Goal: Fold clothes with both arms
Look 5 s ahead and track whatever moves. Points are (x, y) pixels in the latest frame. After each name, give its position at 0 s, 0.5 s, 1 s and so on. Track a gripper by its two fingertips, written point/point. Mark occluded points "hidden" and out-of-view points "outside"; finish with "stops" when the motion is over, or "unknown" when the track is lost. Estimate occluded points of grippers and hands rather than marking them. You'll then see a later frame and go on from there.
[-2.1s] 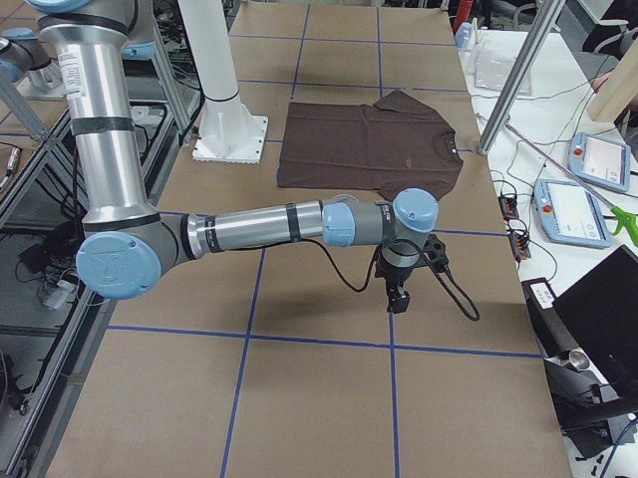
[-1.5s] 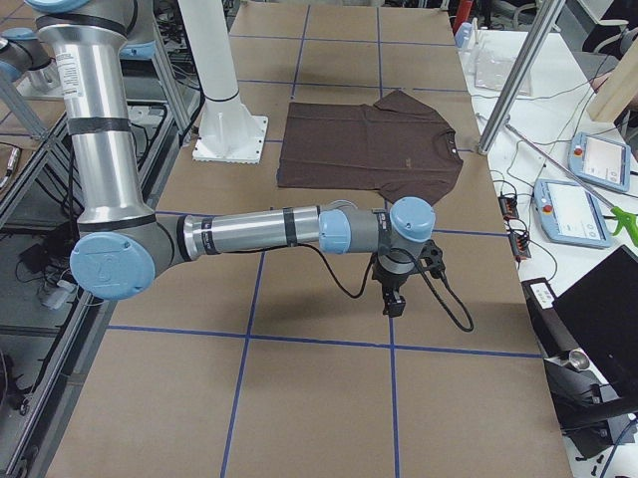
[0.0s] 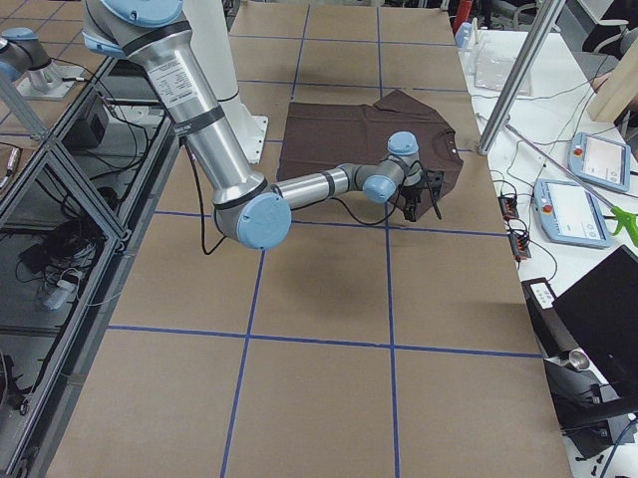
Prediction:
robot's left gripper: outside/(358, 3) outside/(358, 3) outside/(358, 3) outside/(357, 3) outside/(358, 3) outside/(358, 3) outside/(358, 2) outside/(358, 2) outside/(360, 1) outside/(374, 2) (391, 38)/(389, 42)
robot's right gripper: (417, 201)/(412, 220) (415, 209)/(412, 224) (414, 214)/(411, 225) (416, 213)/(414, 223) (417, 216)/(414, 225) (418, 215)/(417, 220) (417, 204)/(417, 204) (413, 176)/(413, 177) (420, 165)/(420, 167) (415, 149)/(412, 160) (395, 139)/(389, 161)

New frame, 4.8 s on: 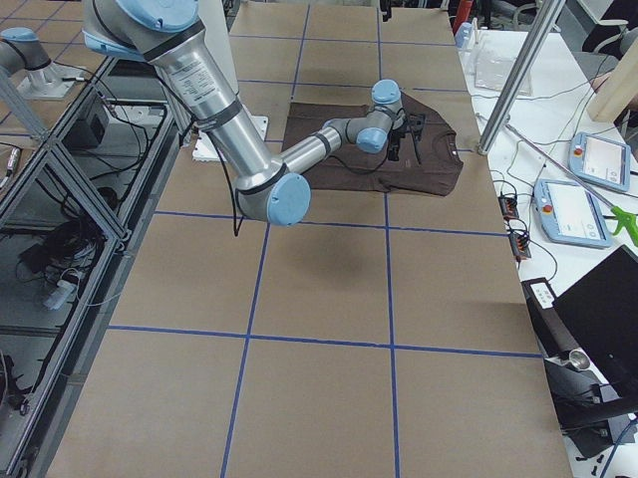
robot's left gripper: (387, 18)/(383, 21) (398, 57)/(399, 63) (403, 87)/(408, 95) (400, 92)/(404, 100) (399, 85)/(402, 93) (398, 85)/(401, 94) (399, 87)/(401, 94) (398, 88)/(401, 95) (399, 89)/(401, 95) (399, 91)/(401, 96) (400, 94)/(400, 94)
robot's right gripper: (403, 139)/(398, 159) (393, 144)/(386, 168) (398, 167)/(392, 191) (399, 171)/(393, 195) stops

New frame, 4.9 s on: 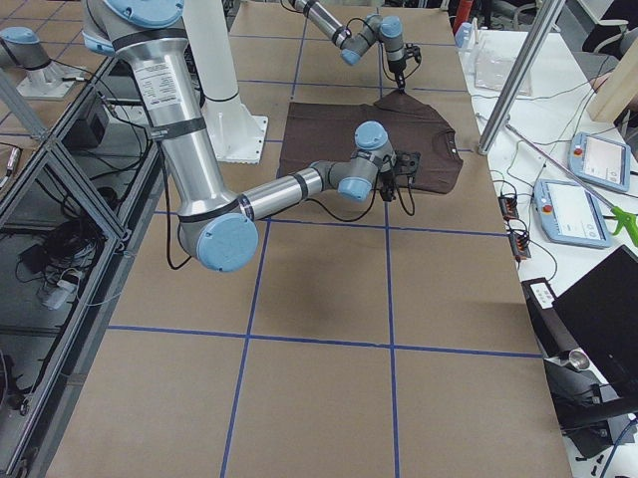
robot's left gripper: (400, 94)/(401, 94) (399, 98)/(399, 98) (404, 108)/(404, 108) (409, 113)/(409, 113) (397, 107)/(399, 111) (365, 90)/(366, 93) (355, 88)/(356, 91) stops
robot's right gripper: (399, 174)/(393, 198) (400, 172)/(394, 196) (399, 174)/(392, 198) (398, 173)/(392, 198) (378, 150)/(369, 174) (321, 145)/(309, 165) (287, 163)/(273, 180) (286, 172)/(274, 186) (290, 176)/(279, 190) (290, 177)/(280, 187) (284, 177)/(284, 178)

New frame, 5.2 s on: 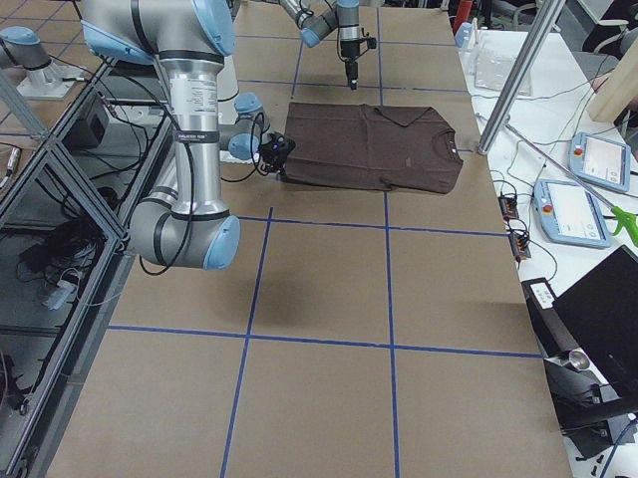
dark brown T-shirt: (371, 147) (372, 147) (372, 147) (372, 147) (372, 147) (370, 147) (363, 146) (360, 145) (371, 147) (382, 146) (389, 146)
robot's left gripper: (345, 90)/(349, 93) (314, 91)/(319, 95) (297, 100)/(303, 106) (294, 101)/(299, 107) (291, 103)/(296, 108) (292, 106)/(293, 106) (286, 102)/(286, 102) (276, 94)/(277, 94) (320, 96)/(320, 97) (374, 95)/(374, 95) (397, 91)/(397, 91)
robot's right gripper: (283, 172)/(282, 173) (284, 167)/(284, 168) (285, 167)/(284, 168) (285, 168)/(284, 168) (285, 168)/(284, 168) (285, 168)/(284, 168) (280, 163)/(279, 164) (268, 152)/(268, 153) (319, 147)/(318, 148) (372, 165)/(372, 166) (407, 179)/(406, 179)

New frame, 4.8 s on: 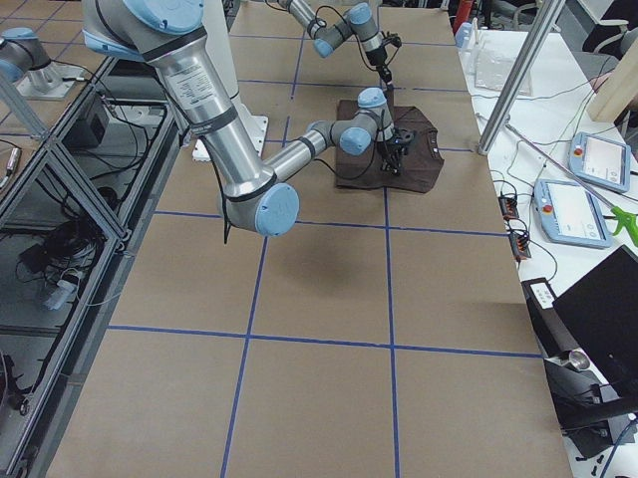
dark brown T-shirt: (388, 145) (391, 147) (393, 148) (393, 148) (393, 148) (393, 148) (392, 148) (392, 148) (392, 148) (365, 157) (333, 168)
robot's left gripper: (389, 91)/(389, 91) (403, 95)/(403, 95) (410, 101)/(410, 101) (410, 101)/(411, 102) (408, 95)/(413, 99) (407, 93)/(411, 96) (407, 92)/(411, 95) (407, 92)/(411, 95) (406, 92)/(410, 95) (406, 92)/(410, 94) (398, 95)/(402, 96)
robot's right gripper: (396, 174)/(396, 175) (414, 183)/(414, 183) (420, 186)/(419, 187) (421, 184)/(421, 185) (418, 164)/(412, 178) (378, 163)/(367, 182) (360, 175)/(350, 190) (354, 178)/(345, 191) (349, 183)/(349, 184) (338, 176)/(338, 176) (277, 165)/(276, 166)

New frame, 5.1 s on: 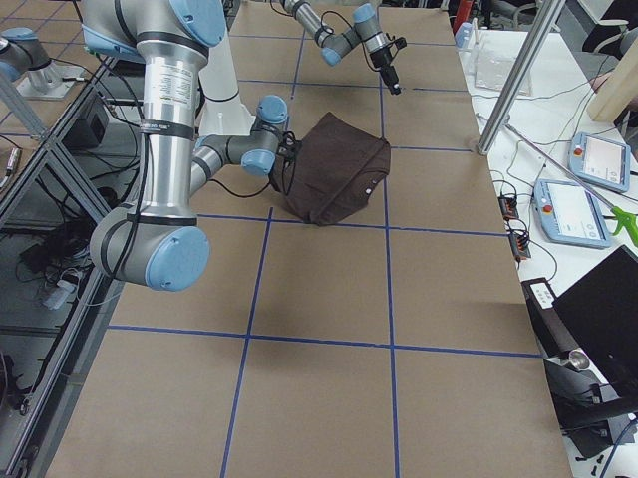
dark brown T-shirt: (329, 169) (323, 170) (318, 170) (315, 170) (315, 170) (315, 170) (322, 167) (339, 158) (357, 149) (361, 148) (363, 148)
robot's left gripper: (396, 95)/(400, 96) (370, 91)/(378, 87) (347, 99)/(356, 98) (326, 113)/(333, 116) (321, 119)/(326, 124) (323, 121)/(325, 123) (325, 119)/(325, 119) (353, 106)/(353, 106) (401, 107)/(401, 107) (415, 115)/(415, 116) (419, 117)/(420, 118)
robot's right gripper: (268, 163)/(268, 164) (265, 160)/(259, 170) (316, 151)/(303, 172) (332, 146)/(320, 167) (337, 145)/(325, 166) (338, 147)/(326, 168) (339, 149)/(326, 170) (341, 147)/(329, 168) (346, 149)/(334, 169) (356, 142)/(344, 162) (360, 138)/(349, 157)

